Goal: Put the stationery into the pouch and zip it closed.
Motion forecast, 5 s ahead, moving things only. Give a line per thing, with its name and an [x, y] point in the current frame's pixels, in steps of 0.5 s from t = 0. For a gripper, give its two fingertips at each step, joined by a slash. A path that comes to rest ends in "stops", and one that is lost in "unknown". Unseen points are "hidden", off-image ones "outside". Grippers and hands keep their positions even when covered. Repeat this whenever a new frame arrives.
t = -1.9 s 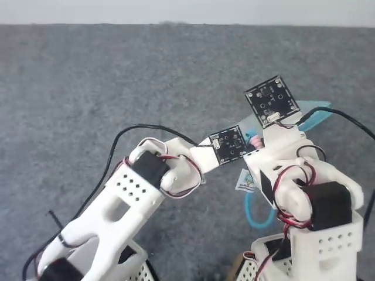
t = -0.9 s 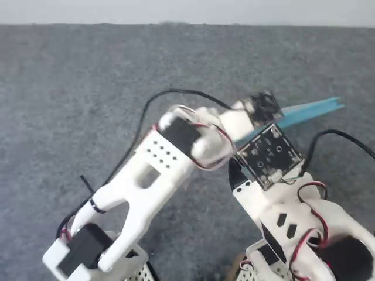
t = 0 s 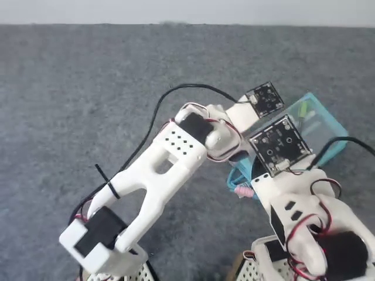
translucent blue zipper pouch: [287, 146] [287, 146] [287, 146] [287, 146] [288, 146] [296, 141] [303, 135] [312, 127] [317, 125] stops
left gripper: [236, 136]/[247, 154] [220, 135]/[233, 152] [204, 135]/[218, 150] [207, 149]/[221, 164] [217, 155]/[230, 170] [231, 142]/[241, 154] [238, 133]/[247, 143] [252, 124]/[260, 134] [244, 120]/[250, 128] [199, 105]/[206, 111] [155, 105]/[164, 109]
right gripper: [257, 157]/[278, 149] [259, 160]/[277, 153] [261, 164]/[277, 157] [295, 164]/[311, 162] [296, 164]/[311, 162] [296, 164]/[311, 162] [295, 163]/[310, 162] [294, 163]/[309, 161] [293, 163]/[309, 161] [289, 164]/[304, 162] [263, 175]/[278, 172]

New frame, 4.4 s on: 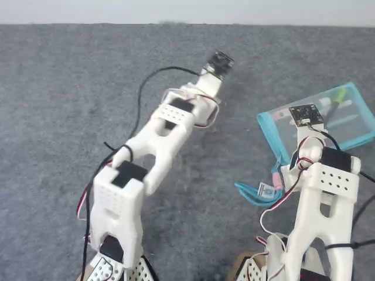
translucent blue zipper pouch: [317, 125] [317, 125] [317, 125] [317, 125] [316, 123] [312, 116] [315, 124] [323, 148] stops
left gripper: [205, 105]/[212, 111] [160, 105]/[169, 109] [134, 106]/[143, 108] [134, 106]/[144, 109] [135, 107]/[146, 110] [142, 106]/[153, 110] [136, 112]/[148, 116] [115, 128]/[129, 129] stops
right gripper: [293, 162]/[308, 160] [263, 173]/[279, 170] [264, 180]/[277, 178] [271, 174]/[279, 172] [273, 148]/[279, 146] [267, 117]/[274, 114] [257, 115]/[267, 112] [243, 146]/[258, 142] [256, 163]/[273, 160] [257, 176]/[274, 172] [261, 176]/[273, 171]

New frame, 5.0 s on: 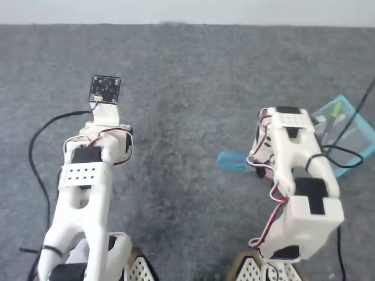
translucent blue zipper pouch: [323, 148] [323, 148] [323, 148] [326, 141] [323, 130] [323, 130] [323, 130] [322, 130] [326, 120] [322, 118] [303, 113]
left gripper: [115, 129]/[131, 130] [115, 129]/[131, 130] [115, 126]/[131, 127] [115, 126]/[131, 127] [115, 126]/[131, 126] [115, 127]/[131, 128] [115, 128]/[131, 129] [115, 128]/[131, 129] [124, 127]/[140, 130] [165, 122]/[190, 130] [177, 112]/[208, 122]
right gripper: [261, 177]/[273, 172] [266, 164]/[277, 162] [263, 168]/[277, 164] [265, 164]/[279, 161] [268, 155]/[282, 153] [262, 155]/[278, 154] [259, 156]/[273, 155] [259, 156]/[268, 155] [280, 139]/[286, 138] [300, 121]/[306, 119] [289, 97]/[295, 95]

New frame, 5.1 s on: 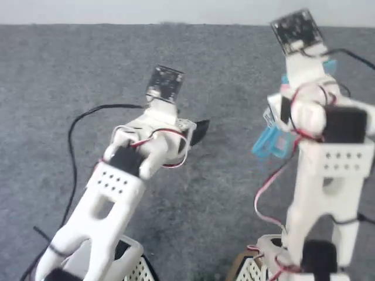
translucent blue zipper pouch: [299, 111] [258, 106] [239, 110] [219, 105] [199, 91] [189, 97] [188, 106] [187, 108] [186, 110] [185, 113] [185, 117]
left gripper: [178, 110]/[210, 120] [149, 107]/[189, 117] [158, 108]/[193, 119] [167, 108]/[191, 114] [158, 106]/[168, 108] [153, 112]/[157, 115] [154, 118]/[156, 121] [153, 120]/[155, 123] [152, 121]/[154, 124] [154, 126]/[157, 129] [152, 124]/[155, 127]
right gripper: [286, 93]/[292, 90] [237, 73]/[243, 69] [208, 83]/[215, 79] [197, 94]/[204, 88] [202, 111]/[220, 96] [215, 121]/[252, 87] [213, 129]/[252, 82] [198, 140]/[227, 88] [183, 152]/[202, 93] [173, 155]/[183, 107] [169, 148]/[176, 123]

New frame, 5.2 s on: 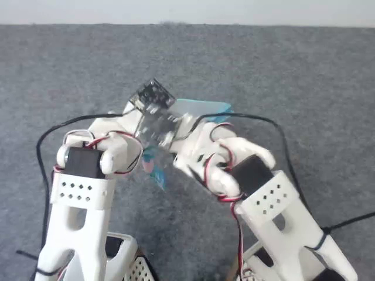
translucent blue zipper pouch: [185, 119] [165, 139] [168, 155] [169, 146] [169, 143] [167, 144] [166, 144] [165, 144] [160, 147] [161, 148] [174, 128]
left gripper: [149, 122]/[153, 125] [108, 106]/[137, 108] [114, 113]/[130, 115] [119, 127]/[131, 127] [118, 135]/[132, 136] [118, 136]/[132, 137] [118, 136]/[132, 137] [118, 136]/[132, 137] [118, 136]/[132, 137] [118, 136]/[132, 137] [110, 110]/[127, 109]
right gripper: [169, 144]/[175, 129] [192, 120]/[198, 114] [203, 129]/[209, 124] [227, 133]/[238, 128] [227, 137]/[240, 132] [221, 139]/[234, 134] [220, 140]/[233, 135] [219, 145]/[231, 140] [216, 161]/[224, 157] [235, 144]/[241, 141] [235, 98]/[241, 95]

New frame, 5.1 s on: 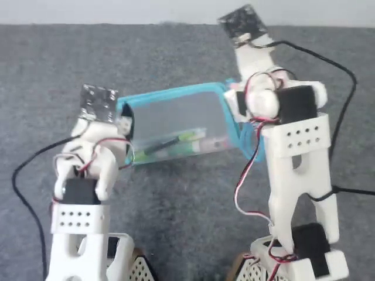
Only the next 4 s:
translucent blue zipper pouch: [178, 123] [170, 119] [178, 127] [184, 134] [183, 134] [182, 135] [180, 129] [173, 133] [180, 152]
left gripper: [108, 104]/[126, 102] [96, 32]/[111, 30] [104, 54]/[118, 55] [110, 76]/[123, 77] [107, 94]/[120, 95] [104, 111]/[118, 112] [103, 116]/[117, 117] [113, 80]/[129, 80] [128, 99]/[142, 102]
right gripper: [234, 88]/[240, 84] [220, 78]/[226, 74] [231, 108]/[239, 104] [241, 132]/[250, 128] [246, 133]/[255, 130] [252, 135]/[259, 133] [251, 120]/[256, 117] [229, 118]/[235, 114] [231, 115]/[247, 107]

